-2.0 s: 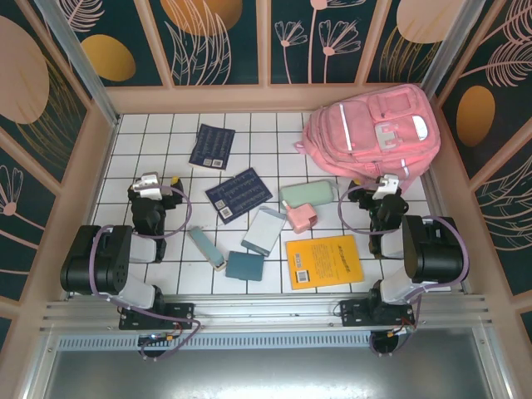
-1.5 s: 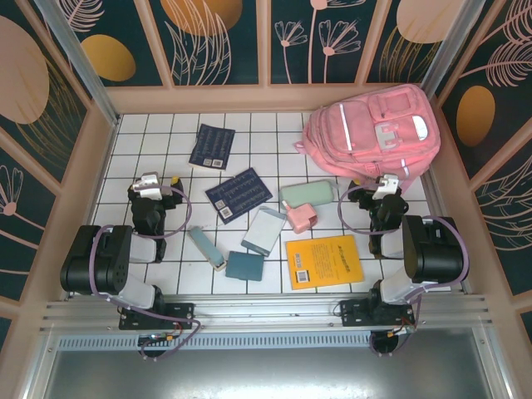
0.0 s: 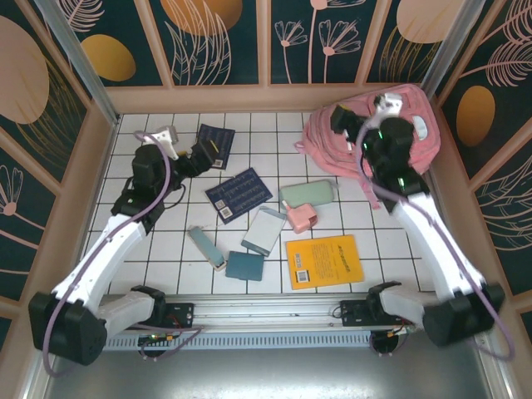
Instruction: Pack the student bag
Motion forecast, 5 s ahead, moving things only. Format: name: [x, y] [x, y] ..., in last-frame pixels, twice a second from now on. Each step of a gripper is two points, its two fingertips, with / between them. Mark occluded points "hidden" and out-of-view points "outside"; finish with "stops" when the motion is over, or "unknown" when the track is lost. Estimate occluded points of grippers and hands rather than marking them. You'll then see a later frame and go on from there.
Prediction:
pink backpack: [372, 136] [372, 136] [372, 136] [371, 136] [369, 133] [352, 129] [334, 134] [329, 136] stops
robot's left gripper: [188, 153]/[212, 144] [210, 176]/[227, 165] [215, 174]/[231, 166] [216, 175]/[231, 167] [213, 174]/[229, 167] [220, 162]/[238, 159] [279, 164]/[297, 168] [294, 177]/[307, 181] [301, 180]/[314, 184] [302, 183]/[314, 187] [307, 182]/[312, 184]
robot's right gripper: [340, 107]/[372, 113] [330, 126]/[354, 136] [331, 116]/[346, 122] [335, 127]/[338, 128] [337, 117]/[338, 117] [338, 91]/[338, 91] [318, 97]/[318, 97] [317, 97]/[317, 97] [314, 97]/[314, 98] stops

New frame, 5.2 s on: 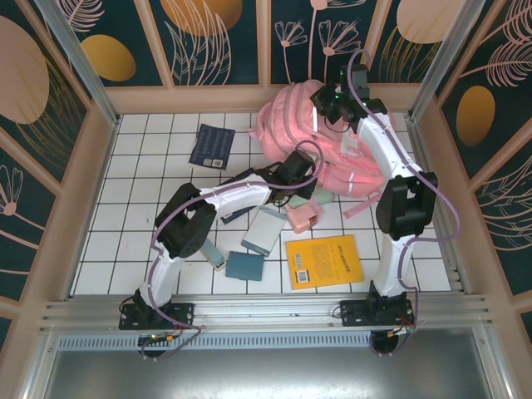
pink backpack: [327, 138] [325, 141] [323, 145] [324, 147] [336, 148] [347, 149] [353, 148] [354, 146] [356, 144] [360, 146] [363, 147]
mint green pencil case: [307, 195] [301, 196] [295, 197] [290, 198] stops
robot's left gripper: [308, 183]/[308, 183] [298, 179]/[298, 179] [280, 172]/[281, 172] [260, 160]/[260, 160] [280, 165]/[281, 165] [302, 169]/[303, 169] [309, 170]/[309, 170] [307, 172]/[307, 172] [300, 168]/[301, 168] [289, 166]/[290, 166] [288, 163]/[289, 163]
robot's right gripper: [313, 100]/[313, 100] [313, 102]/[313, 102] [304, 107]/[305, 108] [300, 109]/[301, 109] [302, 107]/[317, 116] [317, 168]/[324, 189] [324, 160]/[325, 174] [328, 166]/[328, 167] [332, 166]/[332, 166] [344, 171]/[344, 171] [354, 174]/[354, 174]

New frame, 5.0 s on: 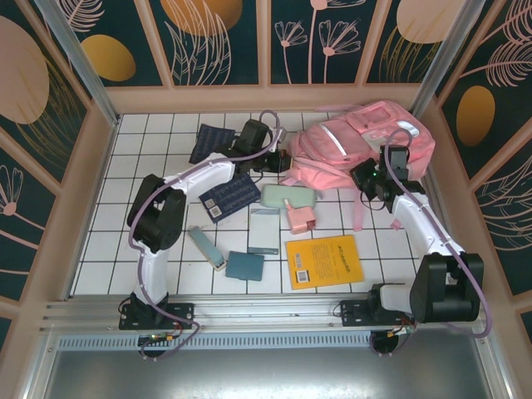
pink backpack: [363, 147] [329, 135] [318, 131] [322, 135] [322, 134] [321, 133] [321, 132] [322, 133] [322, 134] [324, 135] [327, 135]
robot's left gripper: [288, 163]/[289, 163] [281, 158]/[282, 158] [294, 162]/[294, 162] [310, 167]/[310, 167] [310, 168]/[311, 168] [310, 170]/[310, 170] [307, 172]/[308, 172] [295, 167]/[295, 168] [286, 160]/[286, 160] stops
robot's right gripper: [354, 174]/[354, 174] [342, 159]/[344, 161] [349, 148]/[360, 165] [330, 147]/[337, 167] [322, 155]/[326, 175] [324, 162]/[324, 163] [330, 163]/[330, 164] [336, 163]/[336, 164] [339, 161]/[339, 161] [343, 159]/[343, 160] [345, 159]/[345, 159]

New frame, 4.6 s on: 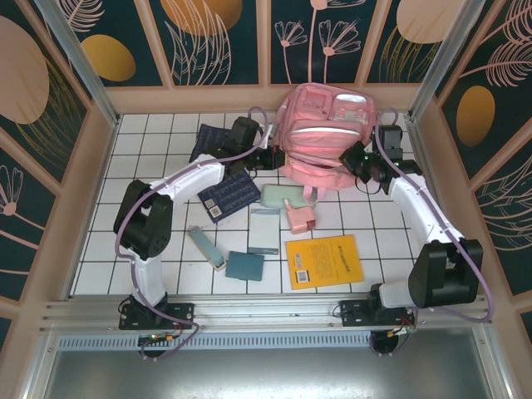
pink backpack: [325, 135] [327, 136] [302, 126] [300, 131] [300, 132] [299, 132] [299, 132] [299, 131] [301, 130] [299, 132] [298, 134]
robot's left gripper: [283, 159]/[284, 159] [284, 159]/[284, 159] [276, 154]/[277, 154] [284, 157]/[285, 157] [285, 159]/[285, 159] [283, 161]/[284, 161] [279, 163]/[280, 163] [275, 161]/[276, 161] [276, 153]/[277, 153] [273, 156]/[273, 156] [266, 156]/[267, 156]
robot's right gripper: [343, 159]/[344, 159] [345, 159]/[345, 159] [332, 135]/[334, 137] [340, 127]/[349, 137] [300, 143]/[308, 155] [293, 151]/[298, 160] [296, 158]/[296, 158] [306, 154]/[307, 154] [314, 150]/[314, 150] [314, 150]/[315, 152] [295, 145]/[306, 162]

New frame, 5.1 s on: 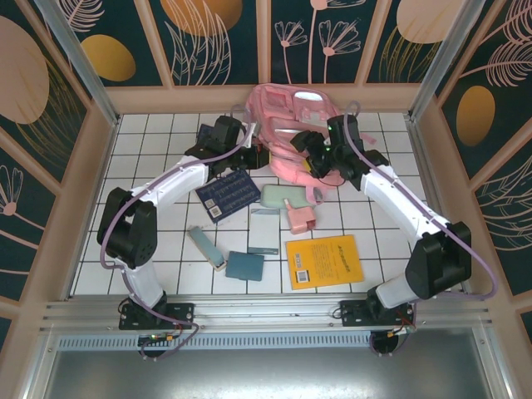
robot's left gripper: [268, 158]/[269, 158] [272, 160]/[273, 160] [277, 161]/[277, 161] [278, 161]/[278, 161] [280, 155]/[281, 155] [287, 154]/[288, 154] [286, 157]/[287, 157] [285, 156]/[288, 156] [288, 159]/[288, 159] [285, 156]/[286, 157] [286, 154]/[287, 154]
robot's right gripper: [293, 145]/[303, 162] [289, 148]/[298, 164] [296, 151]/[300, 177] [294, 155]/[295, 170] [306, 152]/[306, 152] [313, 152]/[313, 153] [312, 153]/[312, 154] [313, 156]/[313, 156] [313, 159]/[313, 160] [315, 157]/[315, 158] [316, 154]/[316, 155]

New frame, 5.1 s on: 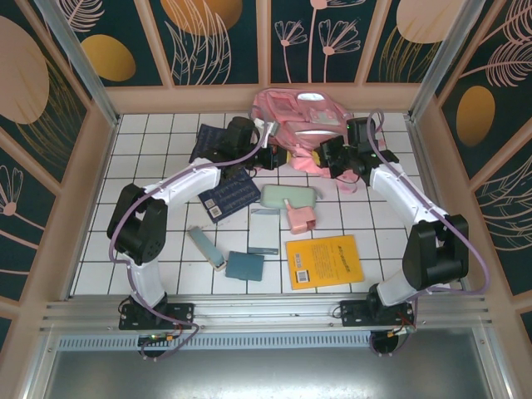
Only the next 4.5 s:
pink backpack: [304, 131] [305, 132] [305, 132] [305, 132] [305, 132] [300, 137] [294, 138] stops
navy notebook: [229, 195] [229, 195] [229, 195] [229, 195] [229, 195] [229, 195] [220, 195] stops
mint green pencil case: [288, 197] [288, 197] [288, 197] [288, 197] [288, 197] [288, 197] [280, 197] stops
robot's left gripper: [286, 155]/[287, 155] [293, 157]/[293, 157] [298, 159]/[299, 159] [279, 154]/[280, 154] [261, 140]/[261, 140] [248, 131]/[254, 130] [223, 113]/[234, 109] [220, 154]/[230, 151] [223, 169]/[234, 166] [232, 176]/[241, 171]
robot's right gripper: [315, 155]/[316, 155] [313, 156]/[314, 157] [315, 157]/[315, 158] [318, 157]/[318, 157] [322, 155]/[322, 155] [297, 165]/[297, 165] [257, 158]/[267, 170] [279, 155]/[298, 157] [299, 154]/[318, 148] [301, 148]/[313, 144]

